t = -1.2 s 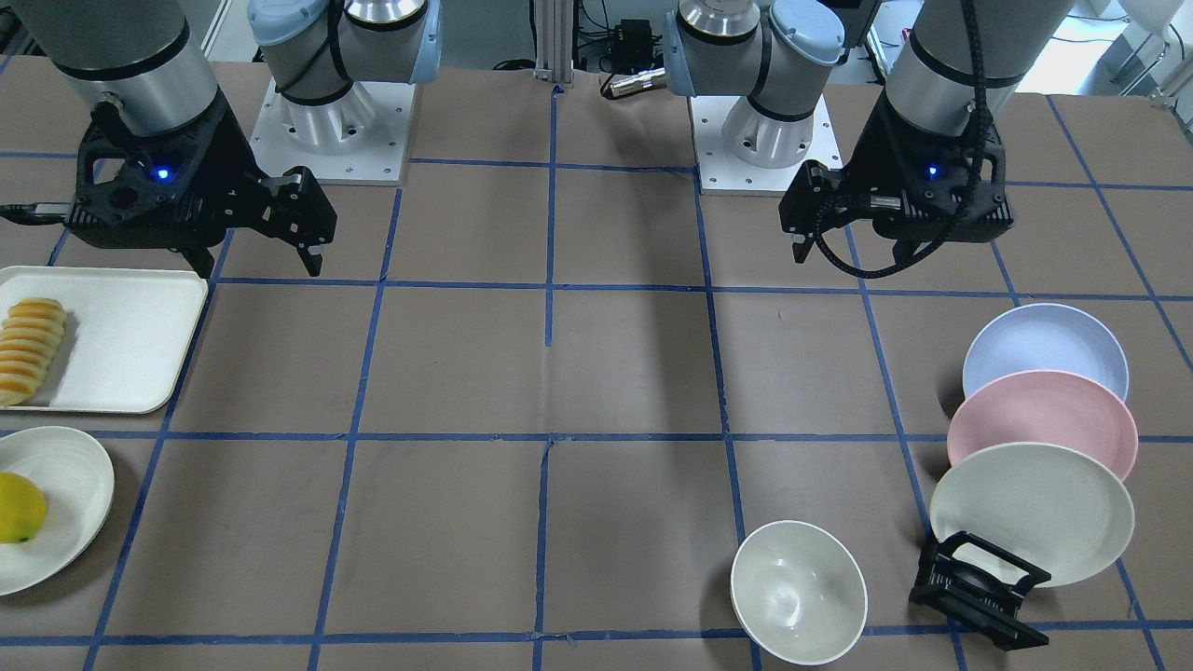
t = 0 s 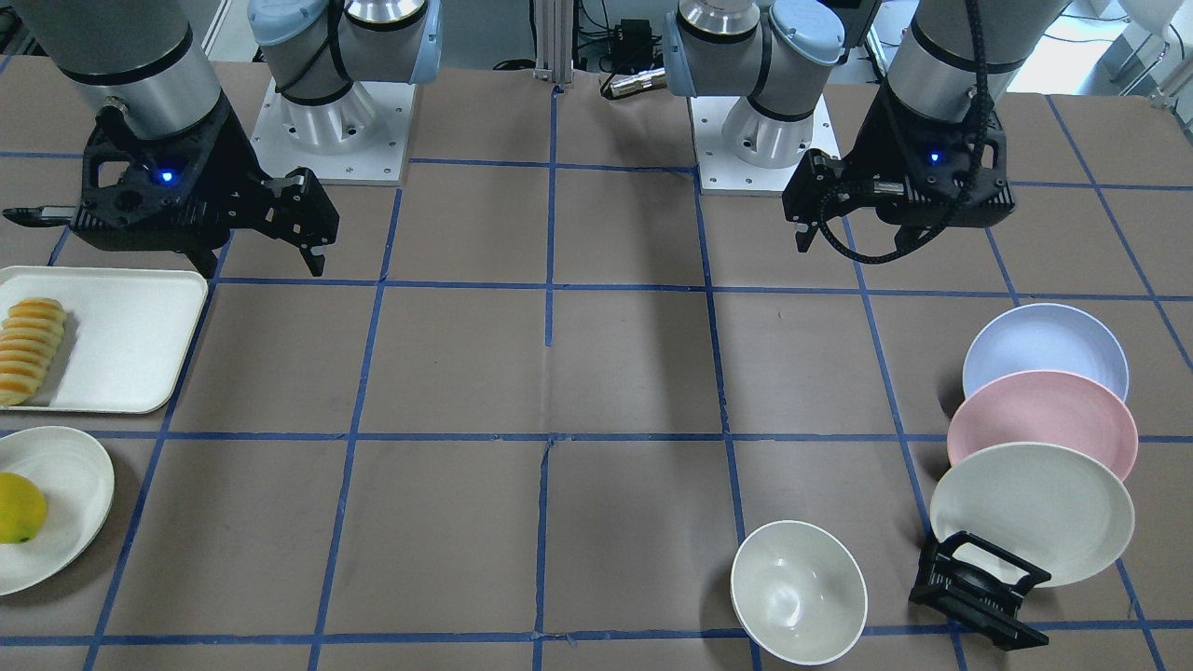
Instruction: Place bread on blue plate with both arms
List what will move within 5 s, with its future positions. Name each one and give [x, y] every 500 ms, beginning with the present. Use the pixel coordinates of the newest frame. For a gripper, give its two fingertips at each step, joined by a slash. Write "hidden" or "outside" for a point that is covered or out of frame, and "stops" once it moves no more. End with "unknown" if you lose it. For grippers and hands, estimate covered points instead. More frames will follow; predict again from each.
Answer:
robot's left gripper: [895, 247]/[805, 245] [919, 250]/[830, 251] [987, 249]/[899, 257] [1105, 238]/[1025, 257] outside/[1141, 249] outside/[1175, 262] outside/[1161, 315] [1173, 352]/[1134, 355] [1144, 366]/[1112, 371] [1112, 367]/[1091, 371] [1108, 368]/[1103, 369]
robot's right gripper: [316, 267]/[219, 269] [316, 267]/[219, 269] [301, 269]/[205, 268] [204, 275]/[106, 271] [84, 268]/[1, 262] [65, 275]/outside [44, 292]/outside [36, 331]/outside [40, 344]/outside [47, 349]/outside [60, 348]/outside

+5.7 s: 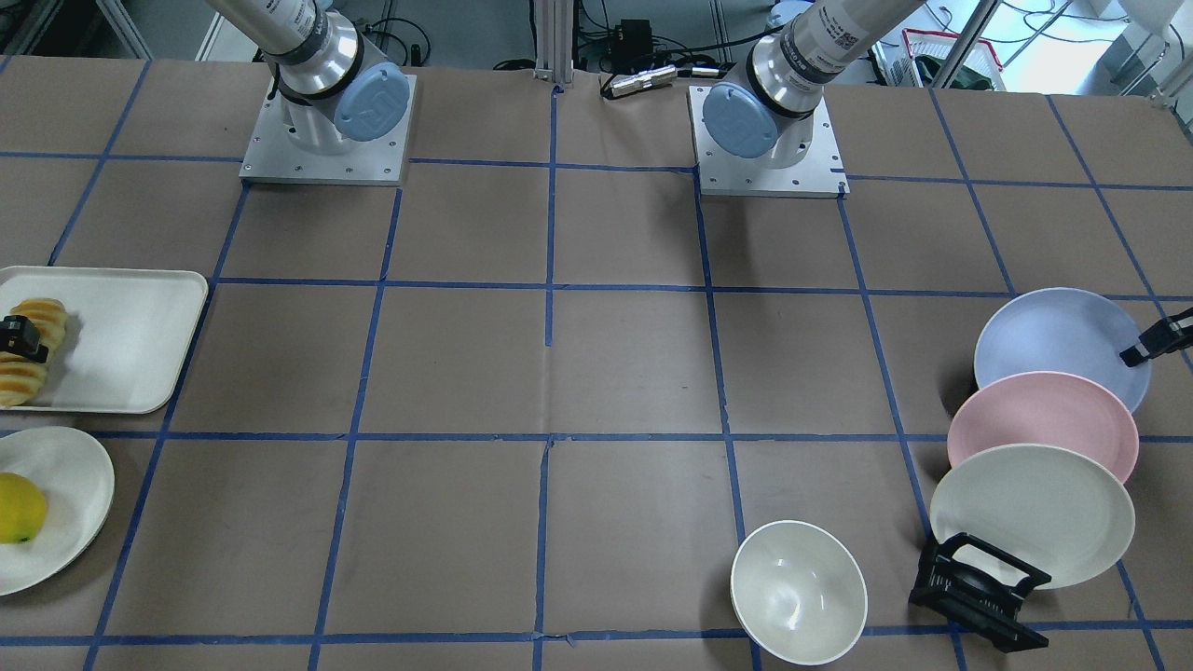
striped bread loaf: [26, 350] [14, 342] [2, 333] [1, 327] [8, 323] [79, 341] [149, 359] [228, 379] [358, 402] [431, 412] [475, 416]
blue plate: [1062, 354] [1060, 297] [1052, 247] [969, 289] [883, 330] [767, 360] [650, 390] [542, 419] [536, 429] stops
robot's left gripper: [1126, 360]/[1126, 360] [1132, 316]/[1132, 316] [1123, 245]/[1123, 245] [1054, 275]/[1054, 275] [885, 358]/[885, 358] [703, 419]/[703, 419] [629, 423]/[629, 423] [604, 429]/[604, 429] [605, 435]/[599, 434] [662, 462]/[617, 458] [786, 465]/[715, 469]
robot's right gripper: [46, 355]/[19, 356] [17, 358]/[5, 359] outside outside outside [37, 345]/[26, 346] [148, 370]/[138, 370] [293, 393]/[284, 393] [355, 400]/[346, 400] [453, 414]/[444, 413] [517, 417]/[509, 416]

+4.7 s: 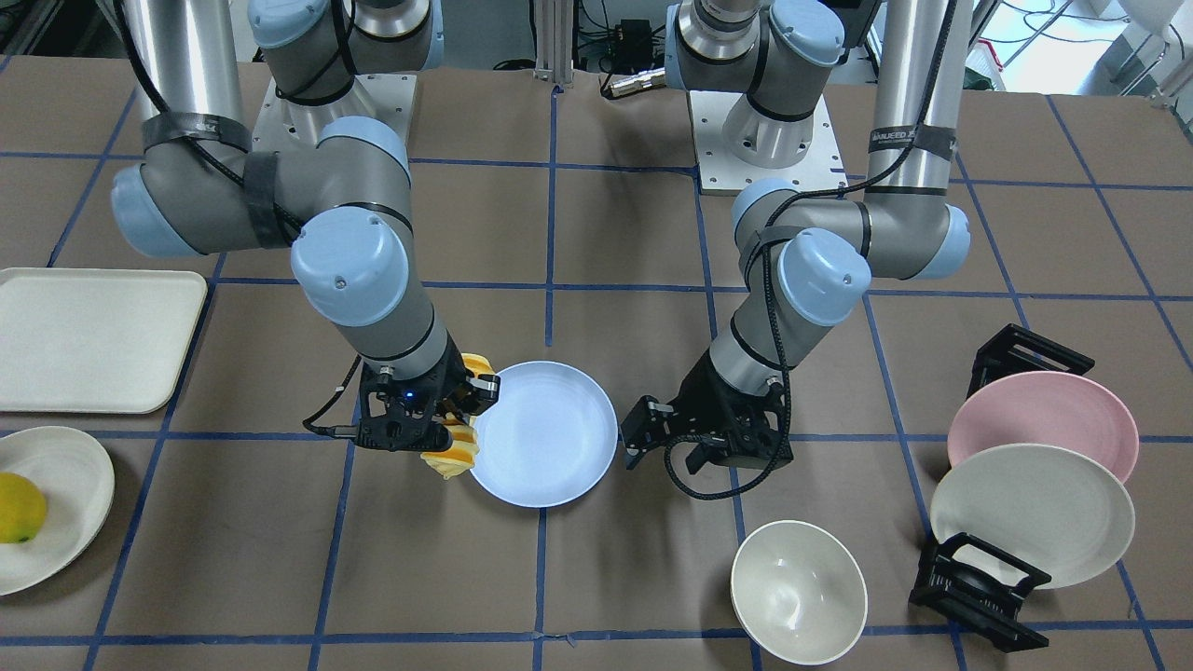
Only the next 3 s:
striped bread loaf: [462, 416] [485, 416] [507, 416] [518, 416] stops
robot's left gripper: [713, 474]/[651, 471] [822, 437]/[748, 446] [885, 335]/[803, 348] [876, 274]/[794, 286] [876, 238]/[793, 241] [886, 225]/[802, 228] [888, 225]/[804, 228]
robot's right gripper: [483, 416]/[475, 415] [531, 412]/[522, 411] [555, 418]/[494, 410] [479, 409]/[396, 397] [396, 260]/[297, 252] [315, 255]/[214, 255] [310, 266]/[208, 268]

